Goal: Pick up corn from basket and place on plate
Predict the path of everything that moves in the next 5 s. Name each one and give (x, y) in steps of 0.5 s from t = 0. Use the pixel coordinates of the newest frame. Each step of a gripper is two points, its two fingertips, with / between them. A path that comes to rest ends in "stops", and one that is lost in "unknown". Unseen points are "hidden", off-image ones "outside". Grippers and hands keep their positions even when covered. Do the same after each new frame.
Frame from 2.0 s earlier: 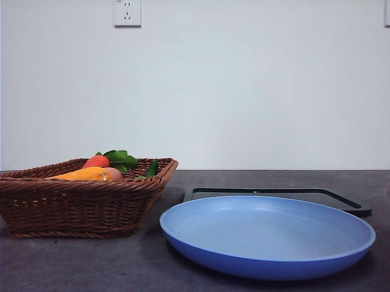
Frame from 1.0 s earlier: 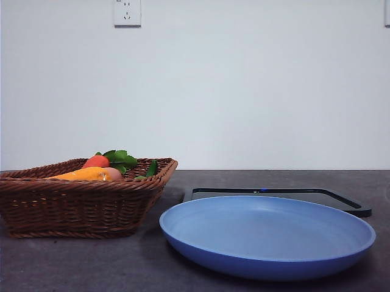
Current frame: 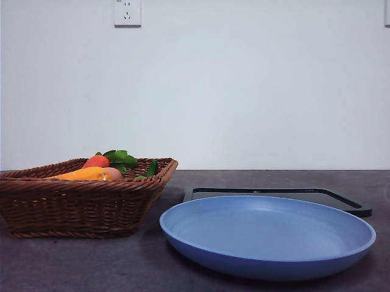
blue plate: (268, 236) (268, 236) (268, 236) (262, 237) (266, 211) (285, 130) (295, 84) (293, 90) (279, 131) (249, 136) (248, 137)
orange-yellow corn cob: (77, 180) (77, 180) (77, 180) (77, 180) (77, 180) (77, 180) (78, 180) (85, 165) (136, 80) (206, 98) (218, 118)
left gripper: outside outside outside outside (13, 38)/(17, 33) (33, 101)/(57, 100) (60, 175)/(92, 180) (73, 171)/(96, 174) (130, 78)/(158, 77) (199, 100)/(230, 92) (204, 123)/(242, 112)
right gripper: outside (360, 122)/(365, 126) (341, 186)/(367, 198) (335, 225)/(351, 230) (332, 190)/(341, 192) (350, 112)/(358, 115) (361, 70)/(369, 73) (358, 75)/(365, 79) (340, 118)/(346, 121) (311, 133)/(317, 135) (311, 133)/(316, 135)

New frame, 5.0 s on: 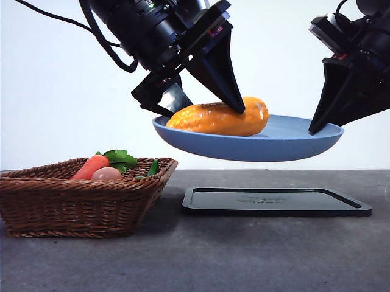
blue plate: (248, 137) (253, 142) (275, 167) (267, 187) (265, 191) stops
orange-yellow corn cob: (218, 119) (240, 128) (280, 163) (269, 181) (267, 184) stops
left gripper: (204, 123)/(243, 113) (210, 74)/(245, 47) (205, 49)/(241, 18) (205, 50)/(241, 19) (205, 50)/(241, 19) (204, 50)/(240, 19) (207, 49)/(228, 30) (211, 46)/(221, 37) (188, 34)/(193, 29) outside outside
right gripper: (311, 133)/(316, 135) (315, 134)/(320, 137) (333, 157)/(339, 160) (319, 184)/(325, 186) (311, 183)/(326, 194) (333, 117)/(353, 131) (342, 42)/(352, 51) (329, 27)/(336, 32) (308, 18)/(315, 22) (293, 3)/(299, 7) outside

